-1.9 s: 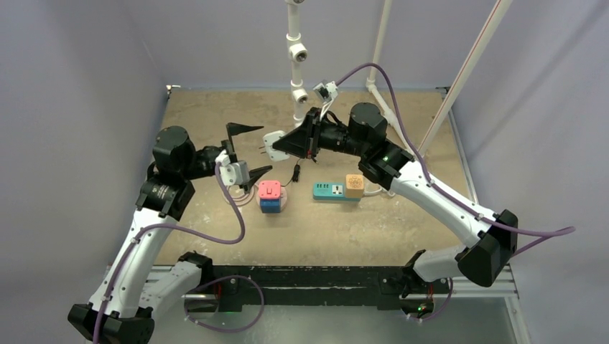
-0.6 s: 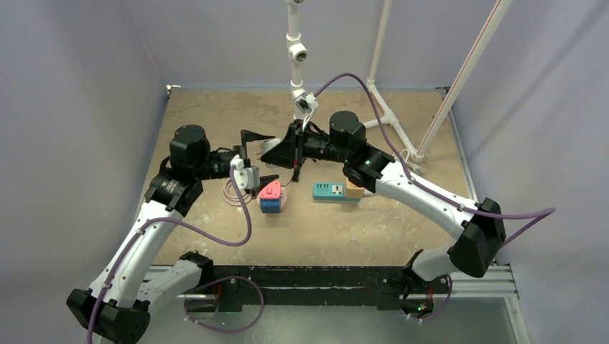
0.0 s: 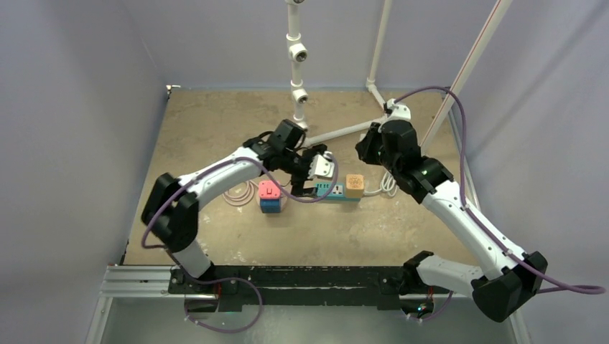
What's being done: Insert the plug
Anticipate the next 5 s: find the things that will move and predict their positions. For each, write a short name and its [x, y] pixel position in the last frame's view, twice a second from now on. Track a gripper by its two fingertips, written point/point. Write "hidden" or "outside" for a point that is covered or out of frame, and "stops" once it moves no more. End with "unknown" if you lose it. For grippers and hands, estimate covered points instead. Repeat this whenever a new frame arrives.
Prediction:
teal power strip: [337, 192] [339, 198] [342, 207] [339, 225] [339, 208] [340, 206] [337, 203] [337, 202] [337, 202] [336, 205] [333, 211]
tan cube adapter: [354, 185] [357, 192] [359, 199] [348, 204] [347, 188] [347, 186] [343, 182] [343, 181] [341, 181] hidden hidden
robot's left gripper: [323, 168]/[317, 197] [325, 182]/[322, 207] [326, 204]/[328, 216] [323, 229]/[329, 232] [325, 214]/[331, 214] [326, 211]/[332, 213] [323, 198]/[335, 205] [321, 177]/[329, 197] [327, 198]/[331, 222] [326, 201]/[327, 212] [318, 214]/[318, 223]
robot's right gripper: [358, 145]/[362, 145] [372, 172]/[376, 173] [377, 176]/[381, 177] [374, 165]/[378, 166] [356, 175]/[360, 175] [352, 175]/[356, 175] [351, 178]/[354, 177] [350, 166]/[353, 165] [365, 162]/[369, 161] [369, 161]/[372, 161] [358, 178]/[362, 178]

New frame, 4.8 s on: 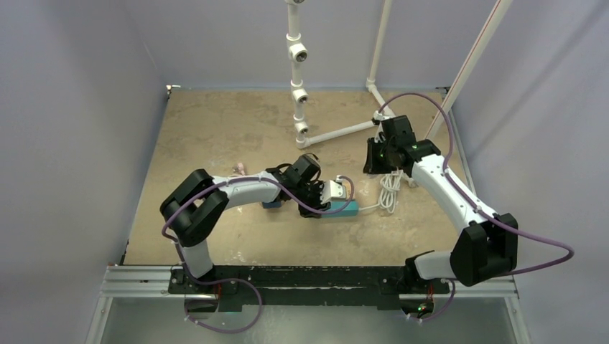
robot's left gripper: [320, 208]/[321, 217] [314, 216]/[316, 238] [319, 201]/[323, 228] stops
robot's right gripper: [365, 170]/[369, 170] [349, 195]/[353, 195] [350, 198]/[354, 198] stops

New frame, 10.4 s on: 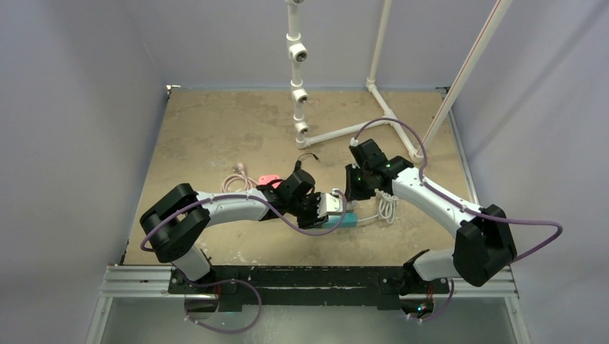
robot's left gripper: [322, 217]/[322, 226] [321, 217]/[322, 226] [317, 204]/[320, 232] [334, 189]/[337, 216] [342, 188]/[344, 215] [345, 193]/[344, 220] [345, 195]/[346, 220] [343, 197]/[346, 222] [344, 199]/[345, 225] [342, 200]/[342, 221] [332, 194]/[331, 221]

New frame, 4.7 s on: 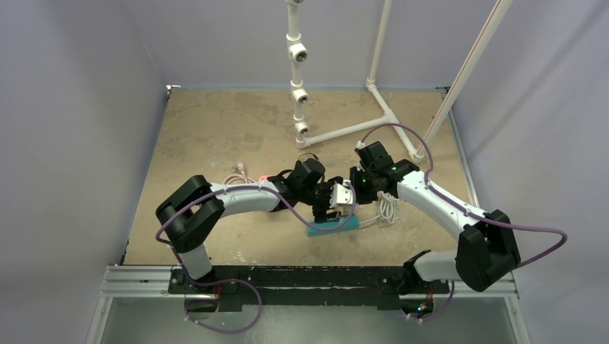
teal power strip: [333, 225] [334, 225] [334, 225] [326, 222] stops
tan cube adapter: [339, 206] hidden hidden hidden hidden [326, 204] stops
robot's left gripper: [338, 200]/[337, 221] [325, 205]/[325, 231] [319, 219]/[320, 234] [313, 220]/[314, 229] [302, 209]/[306, 236] [321, 198]/[324, 224] [327, 197]/[330, 223] [325, 194]/[330, 220] [332, 186]/[336, 213] [337, 191]/[337, 218] [337, 193]/[335, 220]
robot's right gripper: [347, 202]/[351, 202] [347, 202]/[350, 202] [346, 202]/[350, 202] [342, 200]/[345, 200] [335, 200]/[339, 200] stops

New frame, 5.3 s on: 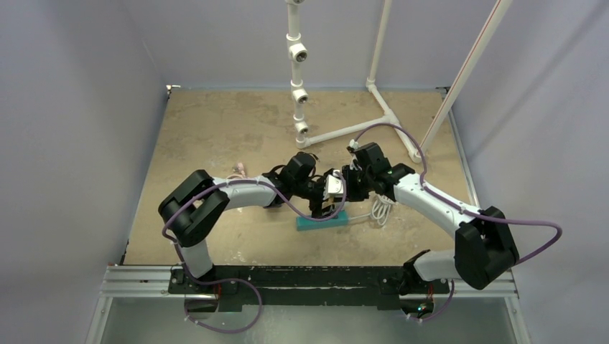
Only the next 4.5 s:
white plug adapter: hidden hidden hidden [352, 206] [352, 206] [351, 205] [347, 203] [343, 201] [339, 198] [346, 202]
robot's left gripper: [339, 194]/[338, 217] [340, 198]/[338, 215] [340, 199]/[338, 215] [339, 199]/[338, 215] [339, 199]/[337, 215] [337, 197]/[336, 216] [328, 193]/[329, 219] [329, 178]/[330, 200] [330, 177]/[331, 199] [323, 192]/[321, 219]
robot's right gripper: [335, 200]/[339, 200] [337, 202]/[341, 202] [340, 209]/[351, 210] [345, 203]/[348, 203] [344, 203]/[348, 203] [345, 202]/[348, 202] [344, 197]/[347, 196] [336, 194]/[339, 193] [333, 194]/[335, 193] [346, 201]/[349, 201]

